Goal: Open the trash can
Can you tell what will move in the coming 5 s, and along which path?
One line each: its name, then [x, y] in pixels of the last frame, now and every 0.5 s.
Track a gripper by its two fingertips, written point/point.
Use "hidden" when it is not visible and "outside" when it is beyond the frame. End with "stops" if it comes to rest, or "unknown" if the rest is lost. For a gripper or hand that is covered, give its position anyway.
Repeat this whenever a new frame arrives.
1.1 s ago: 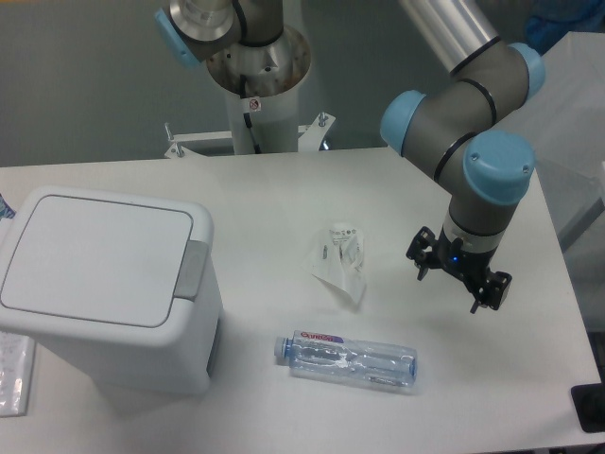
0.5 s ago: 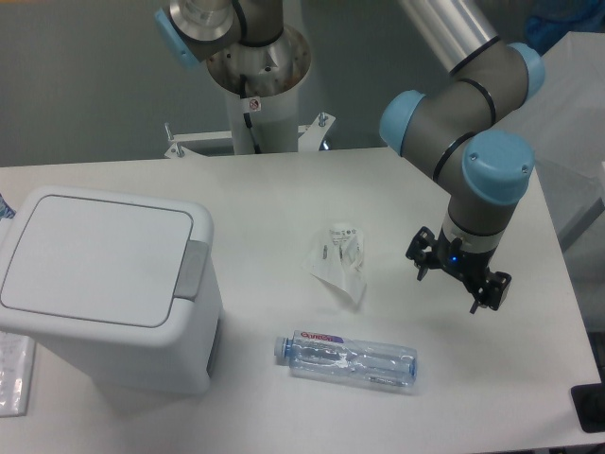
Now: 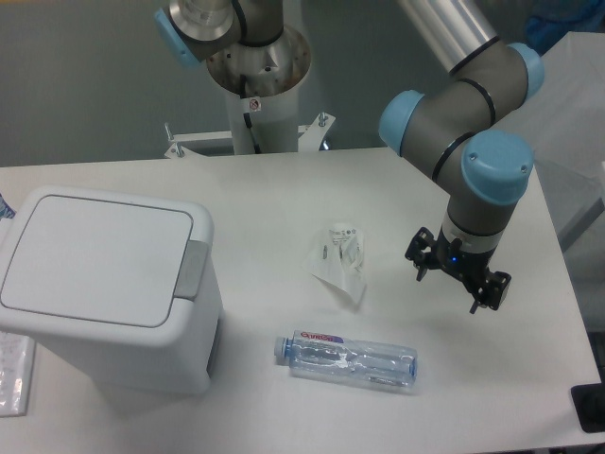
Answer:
white trash can lid: [96, 260] [96, 260] [96, 260] [96, 260] [92, 257] [72, 245] [52, 232] [31, 220] [15, 214] stops
gripper: [473, 308]/[423, 278] [471, 309]/[422, 279] [447, 303]/[388, 287] [374, 303]/[308, 287] [297, 302]/[228, 282] [274, 297]/[203, 278] [269, 297]/[200, 278] [269, 298]/[201, 278] [297, 293]/[224, 275] [415, 309]/[343, 301] [479, 319]/[411, 312]

